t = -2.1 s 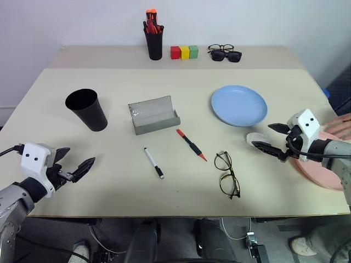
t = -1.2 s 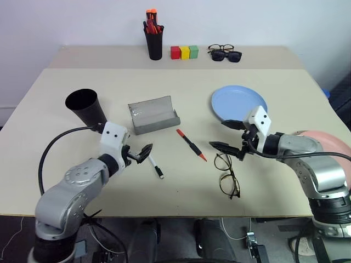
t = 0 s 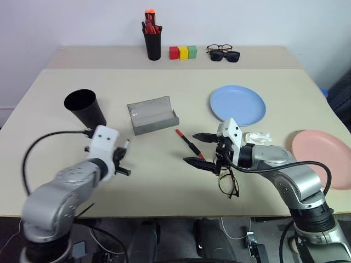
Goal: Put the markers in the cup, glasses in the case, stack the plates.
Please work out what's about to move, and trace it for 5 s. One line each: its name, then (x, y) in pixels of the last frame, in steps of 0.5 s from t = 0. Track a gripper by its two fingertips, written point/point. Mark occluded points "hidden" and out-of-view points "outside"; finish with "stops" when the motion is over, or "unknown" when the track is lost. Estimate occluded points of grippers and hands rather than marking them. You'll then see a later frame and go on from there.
white marker with black cap: (122, 152) (55, 67) hidden hidden hidden hidden hidden hidden hidden hidden hidden
red and black marker: (191, 145) (191, 145) (191, 145) (191, 145) (190, 145) (189, 146) (189, 146) (189, 146) (169, 100) (124, 73) (72, 78)
left gripper: (124, 150)/(120, 148) (58, 63)/(52, 63) (84, 72)/(58, 72) (177, 139)/(162, 123) (181, 139)/(174, 125) (180, 124)/(176, 117) (181, 135)/(179, 126) (192, 149)/(193, 141) (176, 99)/(175, 96) (130, 69)/(127, 67) (75, 76)/(70, 76)
right gripper: (183, 159)/(192, 136) (168, 149)/(178, 125) (163, 150)/(174, 126) (206, 142)/(219, 122) (210, 147)/(222, 127) (210, 153)/(223, 132) (208, 156)/(220, 134) (206, 158)/(219, 137) (202, 155)/(215, 134) (184, 148)/(197, 126) (156, 140)/(170, 117)

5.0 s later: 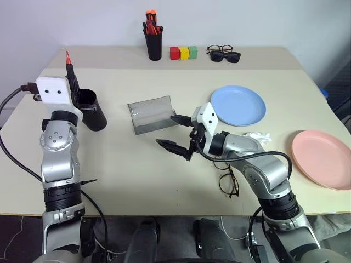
red and black marker: (72, 78) (74, 80) hidden (90, 101) stops
gray glasses case: (154, 116) (154, 116) (154, 116) (154, 116) (150, 116) (166, 143) stops
round tortoiseshell glasses: (228, 175) (228, 175) (228, 175) (228, 175) (228, 175) (228, 175) (228, 175) (226, 171) (210, 152) (168, 146) (167, 148)
left gripper: (75, 76)/(70, 76) (77, 76)/(72, 76) (93, 73)/(61, 71) (165, 135)/(151, 117) (156, 129)/(152, 125) (165, 159)/(165, 153) (167, 154)/(165, 138) (158, 147)/(150, 132) (136, 140)/(125, 129) (122, 150)/(109, 140) (143, 122)/(136, 116)
right gripper: (156, 140)/(170, 117) (156, 140)/(170, 117) (156, 141)/(169, 118) (189, 142)/(200, 118) (197, 151)/(210, 126) (218, 167)/(231, 146) (226, 173)/(236, 161) (226, 169)/(229, 165) (210, 150)/(213, 147) (165, 144)/(168, 139) (179, 143)/(182, 130)

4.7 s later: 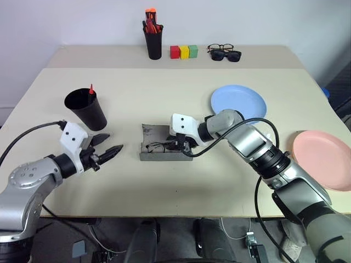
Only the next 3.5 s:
gray glasses case: (166, 143) (166, 143) (161, 149) (162, 158) (163, 167) stops
blue plate: (239, 106) (239, 106) (239, 106) (241, 105) (242, 104) (306, 135) (330, 161) (332, 162)
crumpled white tissue: (258, 139) hidden hidden hidden (258, 139) (258, 139) (258, 138) (290, 133)
left gripper: (123, 145)/(110, 135) (156, 106)/(154, 104) (160, 128)/(156, 125) (162, 134)/(160, 131) (165, 139)/(163, 137) (187, 138)/(186, 136) (191, 139)/(190, 137) (181, 136)/(180, 134)
right gripper: (164, 147)/(167, 139) (189, 140)/(191, 124) (208, 147)/(214, 131) (217, 134)/(222, 124) (226, 121)/(229, 116) (279, 143)/(283, 138) (270, 149)/(276, 142) (284, 140)/(290, 133)

